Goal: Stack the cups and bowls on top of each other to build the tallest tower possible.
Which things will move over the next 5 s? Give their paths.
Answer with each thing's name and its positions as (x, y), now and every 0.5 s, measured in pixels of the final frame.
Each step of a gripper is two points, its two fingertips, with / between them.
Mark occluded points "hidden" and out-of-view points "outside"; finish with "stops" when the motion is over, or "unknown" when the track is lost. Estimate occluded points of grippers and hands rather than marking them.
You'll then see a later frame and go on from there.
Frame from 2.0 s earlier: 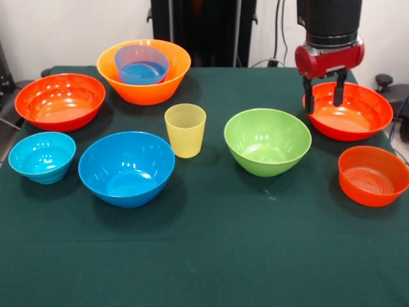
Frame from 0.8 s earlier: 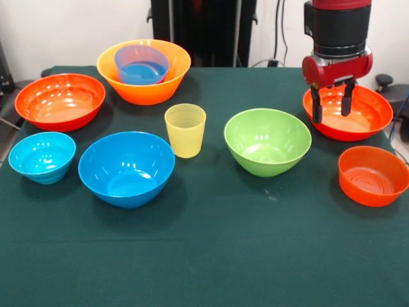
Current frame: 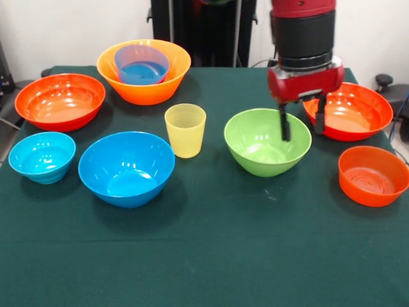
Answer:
gripper: (326, 130)/(302, 136) (286, 147)/(261, 154) (256, 158)/(232, 167) (230, 161)/(205, 172) (212, 164)/(186, 176) (198, 169)/(172, 181) (188, 171)/(162, 181) (166, 167)/(139, 176) (149, 177)/(121, 185) (158, 200)/(132, 208) (175, 204)/(151, 212)

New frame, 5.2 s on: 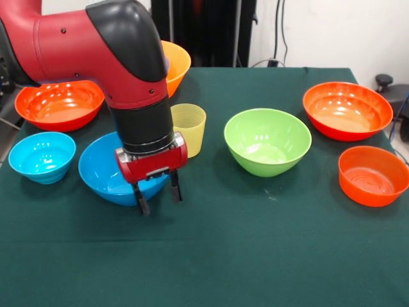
large blue bowl: (127, 167) (131, 165) (131, 165) (131, 165) (131, 165) (131, 165) (148, 149) (151, 151) (153, 149) (131, 114) (105, 78)
yellow cup: (185, 130) (185, 130) (185, 130) (185, 130) (186, 129) (192, 126) (210, 120) (217, 119) (220, 120) stops
gripper: (178, 203)/(154, 212) (181, 156)/(157, 165) (167, 116)/(143, 123) (168, 123)/(145, 129) (171, 133)/(148, 139) (182, 137)/(161, 143) (204, 133)/(189, 137) (192, 131)/(192, 131) (191, 128)/(191, 128) (176, 104)/(176, 104) (138, 49)/(138, 49)

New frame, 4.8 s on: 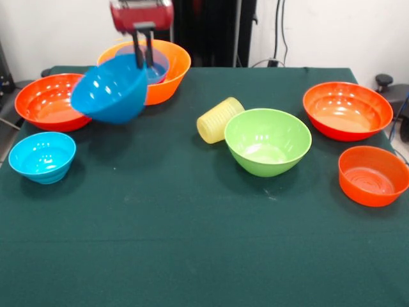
large blue bowl: (111, 89) (97, 63) (110, 59) (116, 49) (120, 39) (132, 48) (133, 52) stops
gripper: (149, 66)/(149, 66) (139, 42)/(139, 42) (152, 40)/(152, 40) (154, 28)/(154, 28) (159, 18)/(159, 18) (163, 20)/(159, 21) (180, 24)/(162, 26) (186, 25)/(168, 28) (192, 28)/(173, 31) (208, 32)/(189, 35) (233, 48)/(214, 52)

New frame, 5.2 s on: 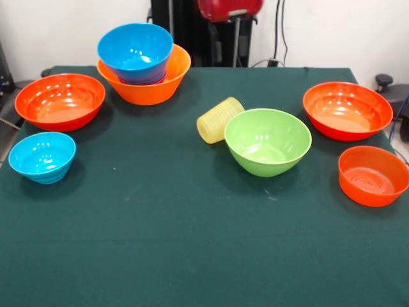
gripper: (245, 55)/(226, 60) (276, 69)/(257, 75) (287, 83)/(268, 90) (266, 99)/(246, 102) (234, 85)/(214, 83) (210, 76)/(192, 72) (205, 65)/(185, 61) (219, 55)/(198, 52) (242, 54)/(221, 55) (271, 54)/(252, 57) (279, 76)/(262, 79)

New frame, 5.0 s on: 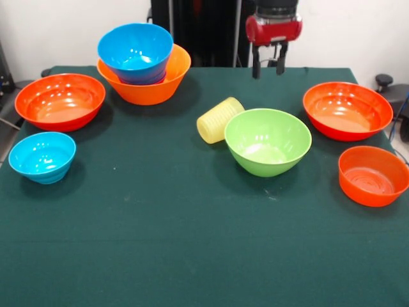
yellow cup: (220, 120) (220, 120) (220, 120) (220, 120) (220, 120) (220, 120) (224, 127) (227, 141) (226, 147) stops
green bowl: (268, 142) (268, 142) (268, 142) (268, 142) (268, 142) (268, 142) (273, 148) (283, 166) stops
gripper: (279, 76)/(262, 79) (267, 92)/(250, 95) (257, 94)/(242, 97) (254, 95)/(239, 98) (253, 96)/(238, 98) (249, 96)/(233, 98) (255, 105)/(238, 107) (273, 121)/(255, 124) (285, 127)/(267, 131) (290, 127)/(271, 131) (297, 112)/(277, 115)

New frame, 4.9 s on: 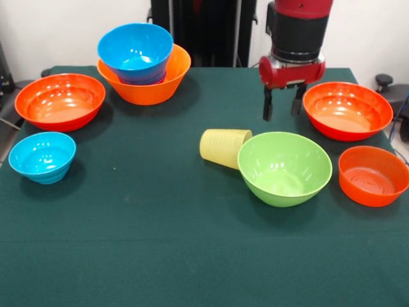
yellow cup: (226, 148) (226, 148) (226, 148) (226, 147) (228, 143) (228, 144) (222, 155) (213, 166) (208, 166) (206, 154) (203, 145)
green bowl: (284, 168) (284, 168) (284, 168) (285, 164) (288, 152) (290, 146) (288, 145) (279, 158) (275, 161) stops
gripper: (295, 115)/(275, 118) (305, 106)/(284, 110) (307, 120)/(287, 124) (310, 133)/(291, 137) (312, 138)/(294, 143) (311, 141)/(293, 146) (301, 143)/(301, 143) (301, 137)/(301, 137) (290, 122)/(290, 122) (300, 119)/(282, 122) (301, 120)/(280, 123)

